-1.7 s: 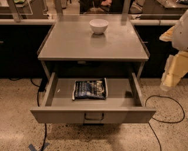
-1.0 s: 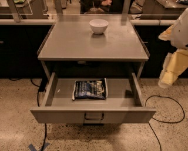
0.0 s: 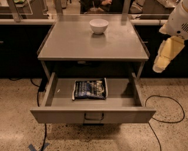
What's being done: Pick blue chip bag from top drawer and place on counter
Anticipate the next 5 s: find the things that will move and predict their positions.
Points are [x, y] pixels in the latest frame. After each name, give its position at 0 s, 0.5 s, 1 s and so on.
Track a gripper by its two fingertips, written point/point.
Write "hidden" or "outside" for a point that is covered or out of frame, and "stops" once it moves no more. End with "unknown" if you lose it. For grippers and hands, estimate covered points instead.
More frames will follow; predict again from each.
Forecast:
robot gripper: [157, 71]/[156, 63] [154, 62]/[152, 55] [151, 63]/[150, 55] [149, 69]/[148, 61] [148, 74]/[147, 66] [147, 77]/[146, 68] [148, 77]/[147, 69] [147, 77]/[146, 69] [143, 77]/[143, 69] [141, 78]/[141, 70] [140, 81]/[139, 72]

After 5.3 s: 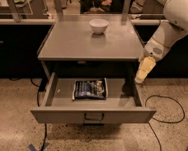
robot gripper: [139, 82]/[138, 73] [136, 92]/[135, 82] [129, 108]/[129, 96] [129, 108]/[129, 97] [127, 110]/[127, 98] [123, 112]/[123, 100] [116, 111]/[116, 99] [115, 111]/[115, 99] [112, 110]/[112, 98] [109, 109]/[109, 97] [107, 110]/[108, 97]

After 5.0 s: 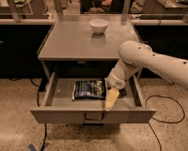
robot gripper: [107, 110]/[108, 97] [101, 109]/[102, 97] [98, 104]/[98, 92] [94, 98]/[95, 87] [93, 98]/[94, 86] [91, 98]/[93, 86] [91, 98]/[93, 86] [92, 94]/[93, 86] [93, 88]/[94, 87] [92, 93]/[93, 86] [91, 97]/[93, 86]

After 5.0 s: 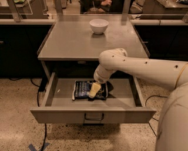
robot gripper: [91, 97]/[93, 86] [91, 99]/[93, 86] [90, 100]/[92, 87] [89, 101]/[91, 88] [88, 102]/[90, 89] [88, 102]/[90, 89] [88, 99]/[90, 89] [89, 97]/[90, 90] [90, 93]/[91, 90] [91, 93]/[92, 90] [92, 91]/[93, 88]

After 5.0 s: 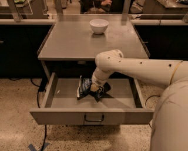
blue chip bag: [90, 88] [91, 85] [92, 84] [93, 83] [93, 83] [95, 83] [95, 83] [97, 81] [98, 79] [98, 76] [99, 74]
robot gripper: [92, 91]/[93, 88] [93, 89]/[93, 86] [94, 87]/[94, 85] [95, 87]/[95, 84] [95, 87]/[95, 84] [96, 88]/[96, 84] [97, 87]/[97, 84] [98, 85]/[99, 82] [99, 83]/[100, 80] [100, 80]/[100, 78] [100, 78]/[101, 76]

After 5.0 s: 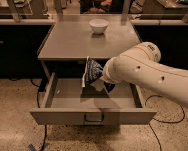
blue chip bag: [99, 74] [99, 70] [97, 65] [94, 61] [89, 57] [85, 55] [82, 53] [80, 50] [79, 47] [77, 45] [76, 44]
robot gripper: [100, 78]/[101, 76] [100, 74]/[100, 72] [98, 70]/[99, 67] [95, 65]/[96, 62] [90, 60]/[91, 58] [87, 58]/[87, 56] [83, 56]/[84, 53] [81, 52]/[82, 50] [79, 49]/[80, 47] [78, 47]/[79, 45] [76, 46]/[77, 44]

